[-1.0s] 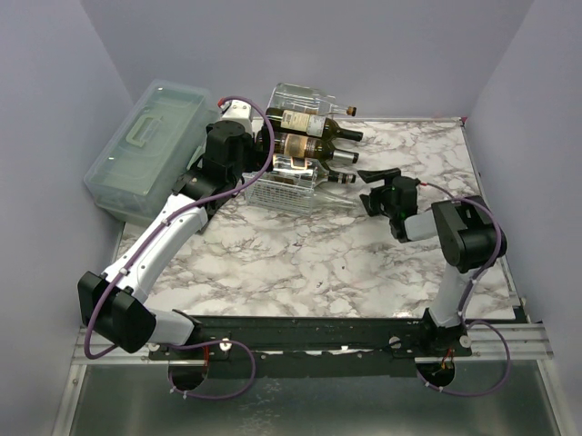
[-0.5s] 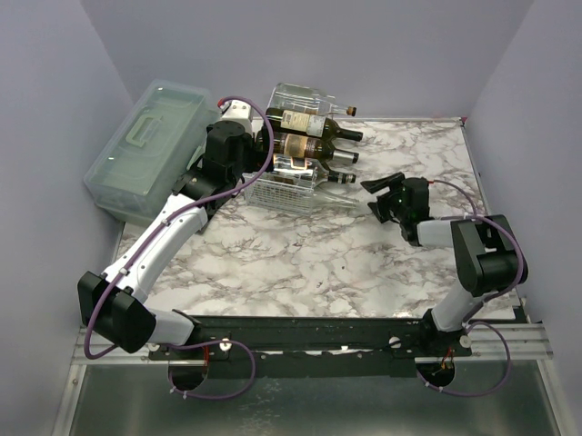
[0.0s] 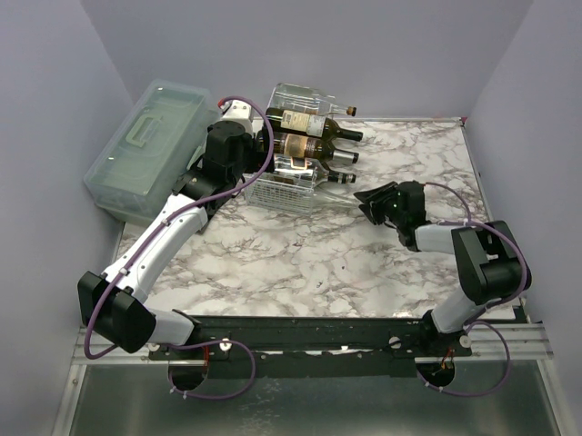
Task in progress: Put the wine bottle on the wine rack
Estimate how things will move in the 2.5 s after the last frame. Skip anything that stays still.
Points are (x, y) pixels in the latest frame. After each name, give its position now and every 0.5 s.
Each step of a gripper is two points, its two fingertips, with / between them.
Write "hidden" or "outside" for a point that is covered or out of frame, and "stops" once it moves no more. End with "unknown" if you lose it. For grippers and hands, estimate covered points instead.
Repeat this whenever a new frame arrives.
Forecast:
robot's left gripper: (238, 149)/(271, 151) (237, 149)/(271, 151) (236, 147)/(270, 149) (232, 144)/(268, 146) (211, 120)/(251, 120) (168, 104)/(212, 102)
robot's right gripper: (356, 194)/(360, 205) (345, 196)/(349, 206) (354, 188)/(365, 206) (389, 164)/(412, 180) (446, 128)/(479, 145) (470, 124)/(504, 141)

